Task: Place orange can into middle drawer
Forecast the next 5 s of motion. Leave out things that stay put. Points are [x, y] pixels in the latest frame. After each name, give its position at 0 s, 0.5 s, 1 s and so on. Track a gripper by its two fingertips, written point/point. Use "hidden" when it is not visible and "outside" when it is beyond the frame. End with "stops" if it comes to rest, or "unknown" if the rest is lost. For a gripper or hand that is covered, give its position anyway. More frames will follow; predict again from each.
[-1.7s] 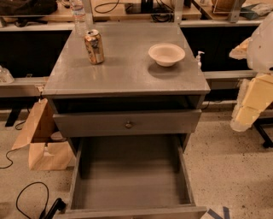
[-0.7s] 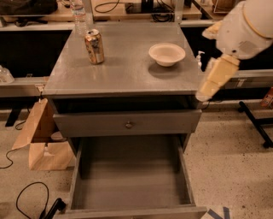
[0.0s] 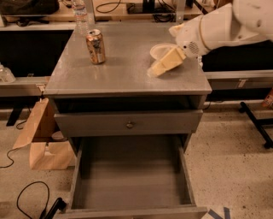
orange can: [94, 47] [94, 47] [94, 47] [94, 47] [94, 47] [94, 47] [95, 47] [94, 45] [92, 42] [90, 38] [87, 34]
robot gripper: [150, 74]/[170, 30] [140, 67]/[163, 27] [130, 61]/[156, 25] [119, 55]/[147, 23] [104, 50]/[133, 24] [89, 46]/[118, 24] [83, 43]/[105, 28] [81, 41]/[95, 31] [79, 38]/[92, 27] [78, 34]/[89, 24] [73, 28]/[84, 18]

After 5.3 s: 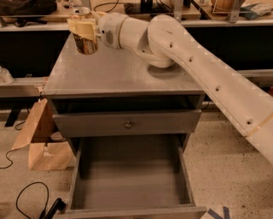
orange can: [84, 31] [83, 63] [82, 74] [80, 86] [84, 118] [86, 140] [87, 147] [88, 156] [93, 166] [96, 172] [100, 177]
robot gripper: [69, 24]/[81, 14] [68, 59]/[82, 44] [68, 70]/[83, 54] [67, 83]/[81, 68] [72, 118]/[83, 102] [76, 141]/[85, 125] [77, 148]/[85, 132] [79, 159]/[86, 143] [85, 170]/[90, 154] [88, 174]/[93, 160] [92, 179]/[96, 166]

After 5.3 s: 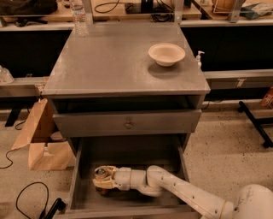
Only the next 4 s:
orange can: [102, 181] [101, 183] [100, 187] stops
robot gripper: [94, 182]/[98, 169] [93, 186]/[99, 167] [93, 197]/[106, 161] [93, 198]/[106, 161] [93, 199]/[105, 162] [97, 198]/[110, 160] [105, 193]/[118, 155] [117, 184]/[128, 146] [132, 169]/[139, 129]

